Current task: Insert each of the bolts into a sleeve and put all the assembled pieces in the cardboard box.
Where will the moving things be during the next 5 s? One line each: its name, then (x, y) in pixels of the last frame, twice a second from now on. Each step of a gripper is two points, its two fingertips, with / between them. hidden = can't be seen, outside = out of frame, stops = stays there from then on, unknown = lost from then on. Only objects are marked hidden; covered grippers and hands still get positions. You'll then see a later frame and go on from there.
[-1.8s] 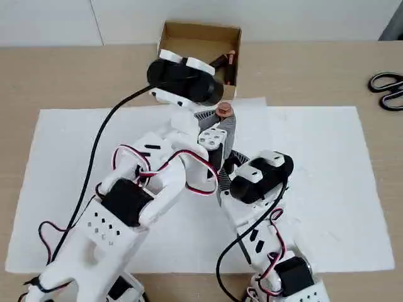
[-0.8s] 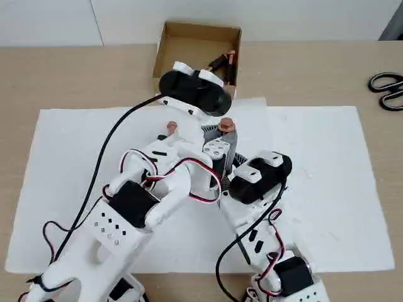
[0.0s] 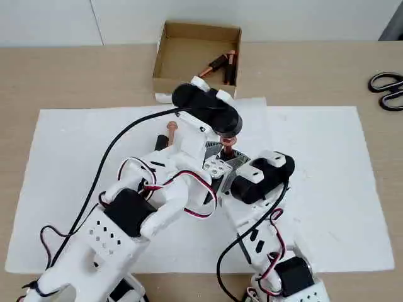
copper bolt: (228, 147) (225, 159) (241, 154) hidden hidden hidden hidden hidden hidden (220, 69) (220, 69)
black sleeve: (227, 160) (226, 163) (241, 157) hidden hidden hidden hidden hidden hidden (220, 70) (220, 70)
left gripper: (224, 145)/(246, 156) (214, 151)/(242, 186) (118, 129)/(160, 150) (74, 145)/(117, 157) (39, 158)/(83, 163) (40, 159)/(84, 165) (45, 165)/(89, 171) (45, 165)/(89, 171) (45, 164)/(89, 170) (48, 167)/(91, 173) (49, 169)/(93, 176)
right gripper: (220, 157)/(233, 150) (217, 157)/(233, 152) (232, 152)/(248, 147) (241, 81)/(256, 77) (242, 27)/(255, 23) (218, 39)/(228, 36) (215, 55)/(226, 52) (211, 53)/(228, 51) (190, 64)/(213, 60) (163, 98)/(189, 91) (150, 124)/(177, 116)

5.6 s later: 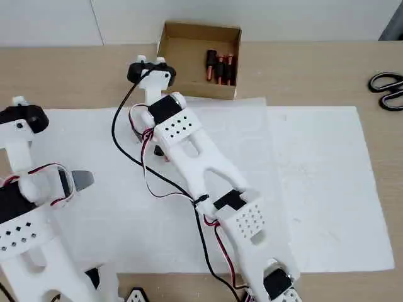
black sleeve: (161, 145) hidden hidden (154, 143) (152, 142) (179, 128) (196, 135) (208, 149) (212, 156) (213, 161) (212, 163)
right gripper: (145, 141)/(171, 133) (142, 151)/(167, 142) (143, 151)/(165, 143) (145, 148)/(162, 143) (145, 144)/(159, 140) (172, 129)/(186, 126) (189, 136)/(203, 133) (201, 150)/(215, 146) (206, 157)/(219, 153) (207, 162)/(220, 158) (206, 164)/(219, 161)

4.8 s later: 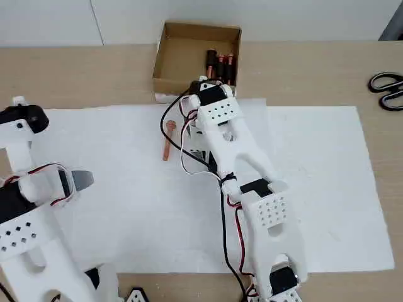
black sleeve: (213, 163) (212, 164) (212, 162) hidden hidden hidden (281, 116) stops
left gripper: (49, 169)/(93, 176) (49, 169)/(93, 176) (49, 169)/(93, 176) (61, 164)/(104, 168) (73, 160)/(115, 160) (119, 140)/(151, 142) (147, 134)/(175, 136) (157, 130)/(182, 133) (157, 131)/(177, 133) (163, 131)/(177, 134) (171, 132)/(182, 136)
right gripper: (207, 164)/(220, 160) (205, 165)/(219, 162) (205, 164)/(219, 160) (222, 139)/(236, 137) (239, 114)/(254, 113) (264, 108)/(279, 108) (271, 113)/(286, 114) (274, 115)/(288, 116) stops

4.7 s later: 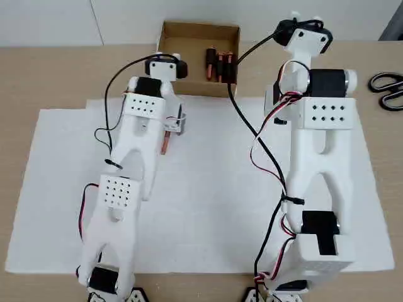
copper bolt: (167, 134) (176, 136) (178, 137) (186, 137) (186, 137) (184, 136) (183, 136) (183, 136) (182, 128) (179, 109) (155, 95)
black sleeve: (281, 116) (281, 116) (281, 116) (281, 116) (281, 116) (281, 116) (280, 116) (280, 119) (280, 119) (273, 116) (275, 97)
left gripper: (167, 131)/(179, 134) (174, 133)/(183, 137) (178, 132)/(191, 135) (184, 119)/(199, 123) (185, 125)/(199, 129) (182, 129)/(196, 133) (179, 133)/(192, 137) (179, 133)/(188, 136) (179, 125)/(188, 128) (176, 106)/(184, 108) (150, 90)/(161, 92)
right gripper: (274, 115)/(288, 116) (274, 115)/(288, 116) (274, 115)/(288, 116) (274, 115)/(288, 116) (274, 115)/(288, 116) (274, 115)/(288, 116) (273, 115)/(288, 116) (272, 118)/(287, 119) (272, 118)/(287, 119) (266, 115)/(281, 116) (267, 99)/(284, 99)

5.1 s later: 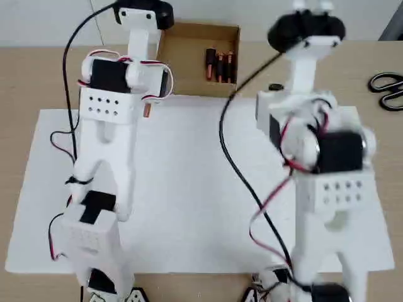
copper bolt: (150, 93) (146, 97) (145, 92) (148, 89) (168, 95) (185, 102) (196, 111) (207, 120) (215, 125) stops
black sleeve: (276, 93) (266, 121) (261, 129) (255, 133) (238, 145) (227, 154) (226, 158) (224, 161) stops
left gripper: (145, 87)/(156, 89) (141, 89)/(153, 91) (139, 85)/(152, 85) (142, 82)/(155, 81) (163, 90)/(175, 90) (180, 99)/(192, 100) (191, 109)/(204, 110) (203, 118)/(215, 120) (210, 124)/(222, 126) (211, 123)/(224, 125) (213, 122)/(225, 124)
right gripper: (268, 96)/(285, 95) (256, 121)/(273, 117) (251, 126)/(268, 122) (245, 128)/(262, 125) (228, 141)/(244, 137) (217, 151)/(233, 146) (216, 154)/(232, 149) (215, 158)/(230, 153) stops

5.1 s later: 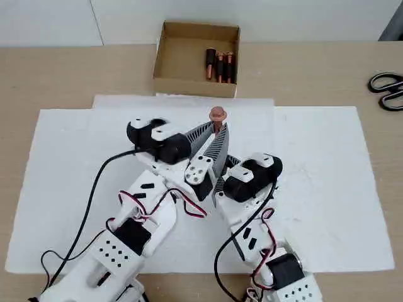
copper bolt: (217, 124) (217, 127) (218, 129) (218, 132) (218, 135) (217, 140) (219, 156) (226, 161) (239, 131) (257, 58) (268, 14)
black sleeve: (223, 163) (223, 163) hidden hidden hidden hidden (218, 166) (225, 165) (232, 163) hidden hidden
left gripper: (213, 122)/(225, 124) (212, 125)/(225, 128) (213, 127)/(226, 129) (213, 129)/(226, 132) (213, 132)/(225, 135) (213, 138)/(225, 140) (209, 143)/(234, 152) (179, 141)/(218, 157) (131, 144)/(178, 159) (84, 162)/(127, 165) (55, 172)/(97, 169)
right gripper: (214, 160)/(229, 155) (213, 160)/(228, 156) (210, 163)/(225, 158) (211, 162)/(226, 157) (211, 162)/(226, 157) (211, 162)/(226, 157) (211, 162)/(227, 157) (217, 159)/(234, 154) (229, 127)/(247, 123) (246, 53)/(265, 50) (256, 9)/(276, 6)

